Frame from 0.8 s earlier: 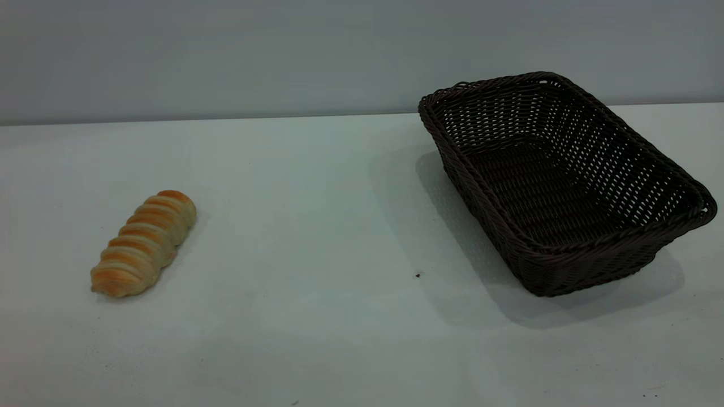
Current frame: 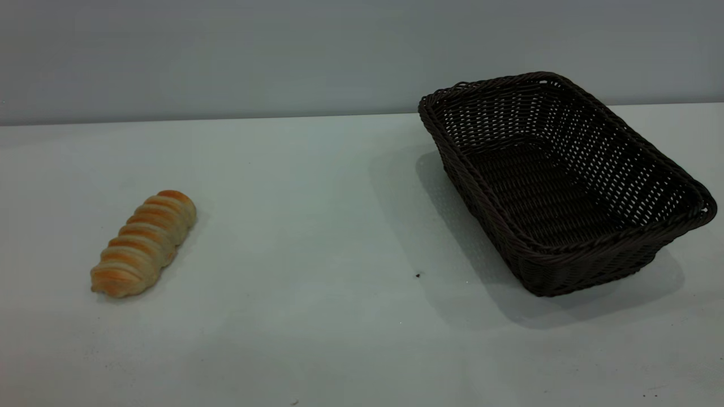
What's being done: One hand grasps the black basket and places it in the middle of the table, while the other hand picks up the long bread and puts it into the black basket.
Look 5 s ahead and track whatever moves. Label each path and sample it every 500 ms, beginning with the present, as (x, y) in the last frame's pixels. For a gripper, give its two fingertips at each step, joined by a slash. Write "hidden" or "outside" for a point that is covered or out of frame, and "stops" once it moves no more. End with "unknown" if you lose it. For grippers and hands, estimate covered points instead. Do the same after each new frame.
black wicker basket: (562, 184) (562, 184) (562, 184) (562, 184) (562, 184) (559, 181) (500, 172) (426, 183) (403, 201) (399, 204) (396, 206)
long ridged bread: (144, 243) (144, 243) (144, 243) (144, 243) (144, 243) (144, 243) (144, 243) (144, 243) (142, 243) (140, 243) (124, 242)
robot's left gripper: outside outside outside outside outside outside outside outside (24, 156)/(82, 154) (132, 218)/(176, 218) (125, 238)/(145, 241)
robot's right gripper: outside outside outside (720, 182)/outside (597, 200)/(640, 254) (582, 243)/(597, 273) (559, 203)/(565, 210) (542, 191)/(550, 193) (511, 197)/(534, 200) outside outside

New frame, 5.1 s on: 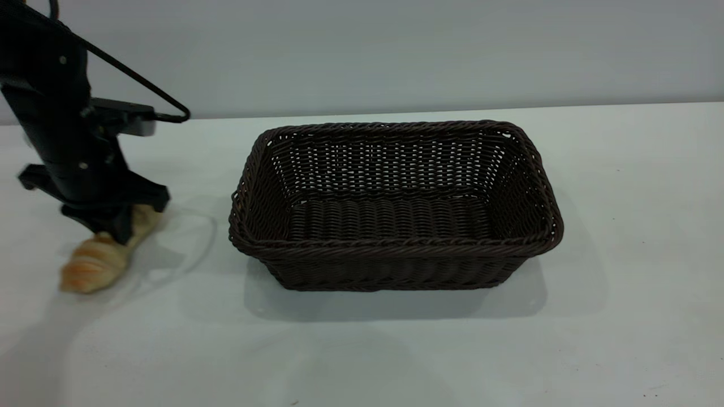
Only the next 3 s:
long ridged bread: (114, 242) (254, 140) (394, 165) (374, 221) stops
robot's left gripper: (117, 234)/(125, 236) (196, 68)/(202, 71) (409, 187)/(414, 191) (327, 112)/(367, 157) outside outside outside

